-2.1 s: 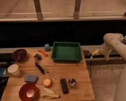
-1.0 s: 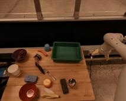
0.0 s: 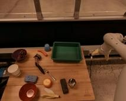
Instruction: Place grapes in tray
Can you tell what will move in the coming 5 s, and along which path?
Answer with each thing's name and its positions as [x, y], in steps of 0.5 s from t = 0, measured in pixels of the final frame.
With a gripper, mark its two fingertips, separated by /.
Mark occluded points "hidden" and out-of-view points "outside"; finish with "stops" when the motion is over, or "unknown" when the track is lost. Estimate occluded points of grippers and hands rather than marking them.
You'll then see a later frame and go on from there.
robot's right gripper: [92, 56]/[105, 59] [85, 55]/[98, 57] [72, 58]/[84, 57] [66, 61]/[78, 58] [66, 61]/[78, 58] [56, 60]/[67, 55] [40, 62]/[51, 54] [35, 63]/[47, 55] [35, 63]/[45, 55] [25, 61]/[35, 52] [20, 60]/[29, 50]

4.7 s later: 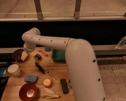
robot's right gripper: [23, 60]/[32, 51] [20, 60]/[29, 50] [18, 60]/[26, 51] [15, 59]/[22, 50] [15, 59]/[22, 50] [16, 60]/[23, 51] [16, 59]/[23, 50] [17, 58]/[23, 49] [15, 59]/[21, 50] [15, 60]/[20, 52] [16, 59]/[19, 55]

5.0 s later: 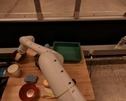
bunch of dark red grapes: [22, 55] [22, 56] [22, 54] [25, 51] [35, 48] [46, 45] [48, 45] [53, 45] [60, 46] [62, 50] [61, 51]
robot's right gripper: [16, 59]/[19, 55] [17, 57]/[18, 55] [15, 54]/[17, 52] [17, 49]/[18, 46] [30, 45]/[31, 43] [43, 42]/[45, 40] [43, 42]/[45, 40] [47, 43]/[48, 42] [57, 43]/[59, 42] [56, 49]/[63, 45] [54, 48]/[64, 45]

